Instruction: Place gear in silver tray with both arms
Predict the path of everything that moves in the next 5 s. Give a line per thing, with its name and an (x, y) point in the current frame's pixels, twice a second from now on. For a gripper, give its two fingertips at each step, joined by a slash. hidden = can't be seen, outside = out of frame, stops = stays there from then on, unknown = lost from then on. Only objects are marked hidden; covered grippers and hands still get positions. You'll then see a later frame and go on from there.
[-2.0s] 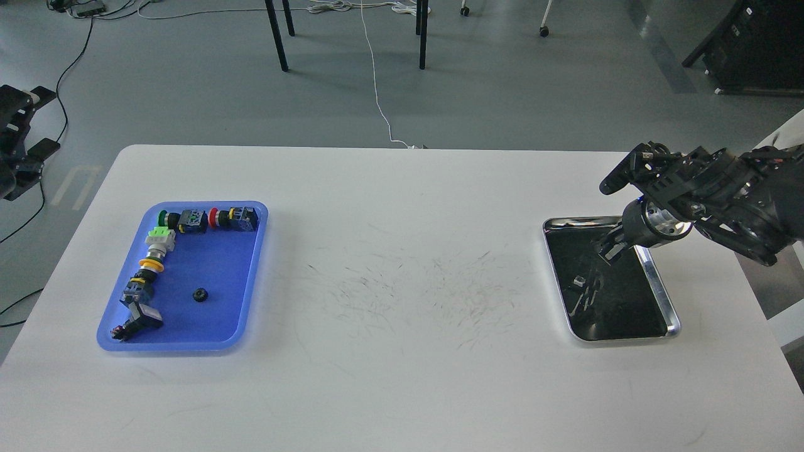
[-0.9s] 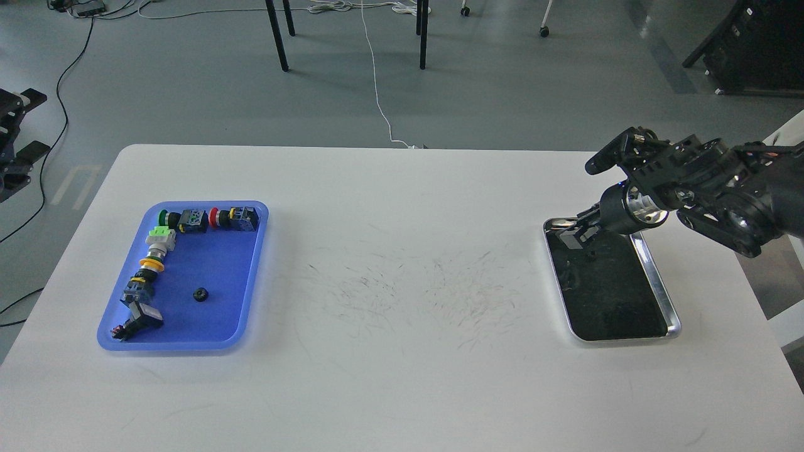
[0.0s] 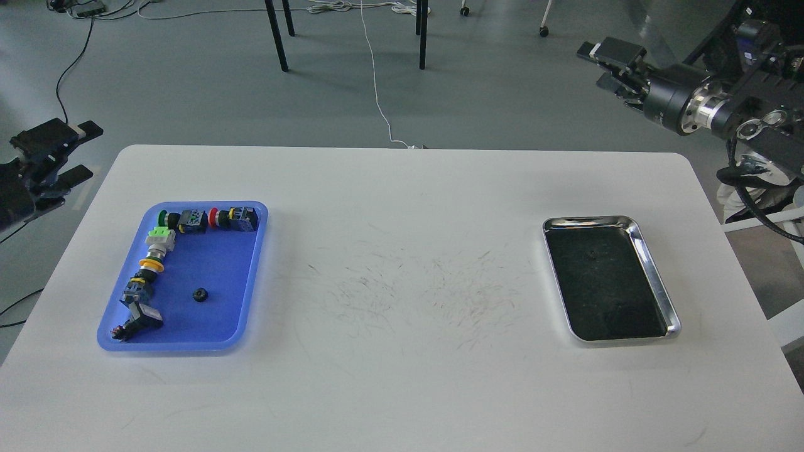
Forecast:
robot's left gripper: (88, 126)/(82, 168) (135, 186)/(106, 207) (153, 233)/(113, 230) (168, 238)/(128, 230) (193, 252)/(155, 233) (209, 266)/(177, 231) (214, 289)/(188, 260) (216, 296)/(194, 272) (222, 298)/(201, 276) (218, 304)/(200, 286) (216, 302)/(203, 290)
robot's right gripper: (577, 54)/(595, 80) (650, 21)/(644, 65) (677, 32)/(661, 78) (675, 33)/(658, 79) (678, 31)/(661, 78) (680, 30)/(663, 77) (680, 29)/(664, 75) (679, 32)/(664, 78) stops

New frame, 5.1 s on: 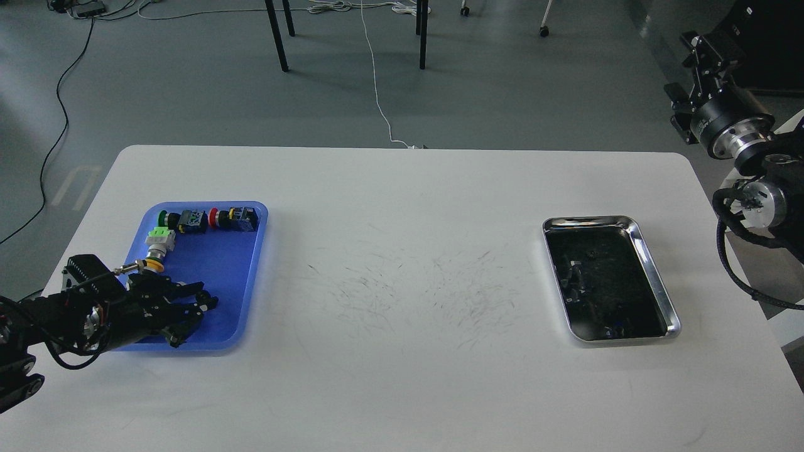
small black gear: (202, 296) (202, 294) (199, 267) (271, 220) (347, 255) (415, 285) (453, 296) (468, 305) (466, 309) (460, 312) (459, 313)
robot's left gripper: (215, 302)/(203, 290) (212, 301)/(205, 294) (197, 274)/(190, 267) (282, 221)/(276, 214) (381, 265)/(376, 258) (419, 291)/(414, 283) (462, 302)/(457, 295) (475, 310)/(468, 302) (472, 314)/(464, 302) (457, 297)/(439, 277) (375, 198)/(344, 192)
robot's right gripper: (686, 35)/(670, 82) (685, 35)/(669, 82) (686, 36)/(669, 83) (690, 32)/(673, 79) (737, 20)/(705, 71) (721, 21)/(686, 72) (718, 26)/(684, 76) (713, 28)/(681, 78) (711, 29)/(679, 79) (709, 30)/(678, 80) (691, 28)/(665, 79)

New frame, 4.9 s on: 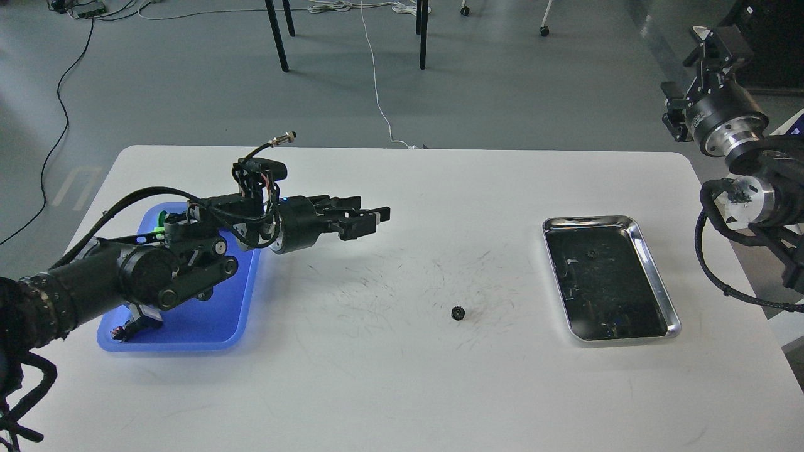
robot's left gripper: (391, 217)/(362, 206) (285, 117)/(260, 135) (194, 65)/(188, 105) (158, 63)/(174, 111) (120, 71)/(151, 120) (102, 75)/(138, 122) (91, 85)/(129, 131) (89, 93)/(127, 138) (83, 96)/(121, 142) (81, 100)/(119, 145) (81, 105)/(119, 150)
robot's right gripper: (695, 29)/(667, 79) (658, 24)/(642, 74) (541, 66)/(563, 91) (461, 176)/(495, 161) (453, 269)/(469, 224) (454, 307)/(458, 263) (459, 320)/(461, 280) (470, 316)/(472, 283) (462, 313)/(466, 279) (457, 320)/(461, 286) (460, 325)/(465, 292)

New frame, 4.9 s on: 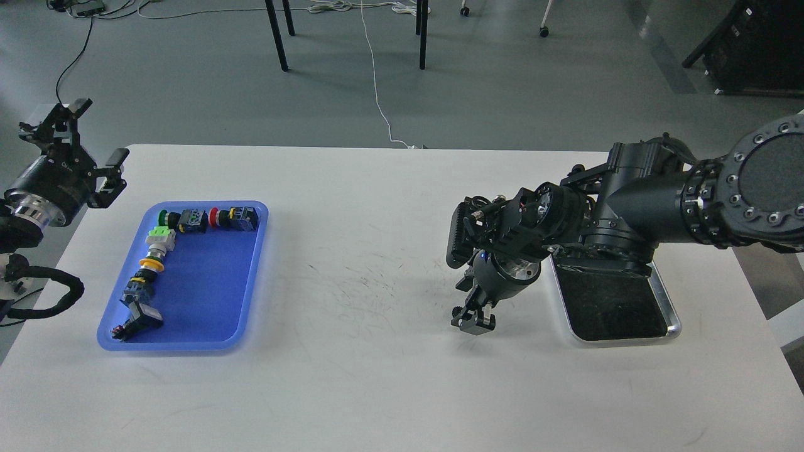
small black gear: (459, 313) (459, 313) (459, 313) (459, 313) (459, 313) (459, 310) (460, 307) (471, 263) (542, 245) (605, 269) (609, 287)
robot's left gripper: (81, 104)/(119, 149) (80, 105)/(118, 150) (71, 105)/(110, 151) (60, 104)/(99, 150) (58, 105)/(98, 151) (59, 106)/(98, 151) (58, 106)/(97, 152) (62, 112)/(100, 157) (65, 113)/(103, 158) (70, 117)/(107, 161) (66, 121)/(103, 166)
robot's right gripper: (460, 325)/(464, 292) (463, 332)/(467, 300) (466, 326)/(470, 301) (462, 324)/(466, 298) (455, 324)/(459, 302) (458, 318)/(460, 305) (462, 312)/(462, 311) (449, 265)/(449, 265) (546, 237)/(547, 236) (608, 277)/(609, 276) (609, 290)/(610, 288)

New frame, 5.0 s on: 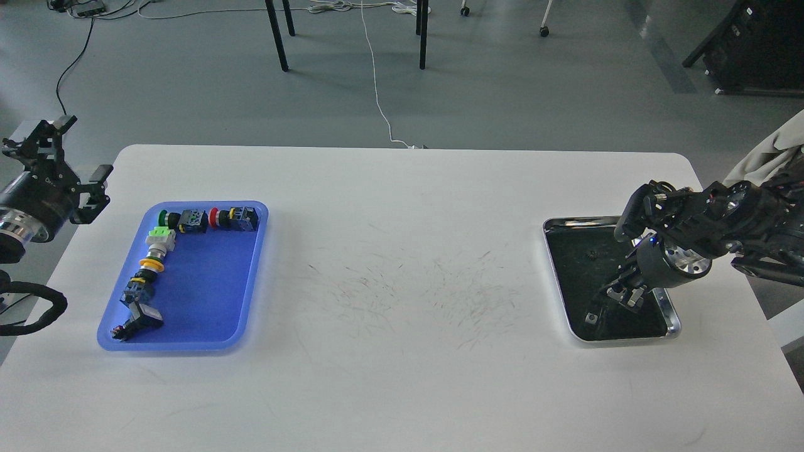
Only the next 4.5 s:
robot's left gripper: (66, 121)/(103, 166) (64, 122)/(101, 167) (61, 122)/(98, 167) (68, 112)/(107, 157) (128, 104)/(163, 150) (154, 116)/(184, 162) (168, 96)/(201, 143) (174, 91)/(209, 137) (188, 88)/(222, 135) (187, 94)/(217, 142)
robot's right gripper: (609, 290)/(610, 288) (596, 299)/(605, 280) (566, 267)/(586, 241) (556, 124)/(588, 126) (602, 34)/(614, 71) (557, 49)/(566, 90) (542, 66)/(540, 113) (534, 62)/(523, 112) (533, 60)/(515, 110) (542, 75)/(528, 125)

